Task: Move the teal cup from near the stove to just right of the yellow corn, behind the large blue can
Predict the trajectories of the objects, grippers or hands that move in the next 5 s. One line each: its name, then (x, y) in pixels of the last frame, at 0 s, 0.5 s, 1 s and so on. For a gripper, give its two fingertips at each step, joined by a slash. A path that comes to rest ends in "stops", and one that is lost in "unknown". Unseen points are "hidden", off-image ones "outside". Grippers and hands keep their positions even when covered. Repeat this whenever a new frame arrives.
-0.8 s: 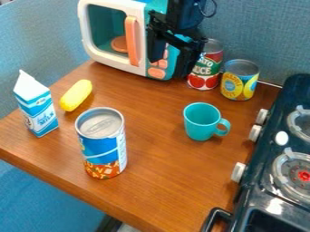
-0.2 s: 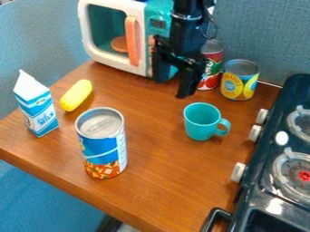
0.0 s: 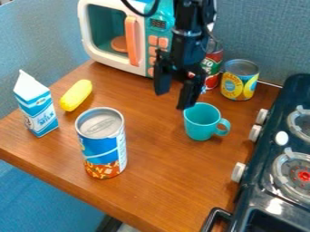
teal cup: (205, 122) (205, 122) (202, 123) (197, 115) (192, 108) (159, 89) (138, 90) (119, 95) (108, 99) stops
black robot gripper: (160, 94)/(182, 108) (173, 106)/(194, 122) (178, 116)/(197, 127) (174, 108)/(186, 115) (170, 100)/(175, 102) (137, 82)/(143, 84) (116, 83)/(121, 85) (97, 89)/(103, 91) (83, 93)/(97, 94) (83, 72)/(107, 78) (99, 59)/(127, 71)

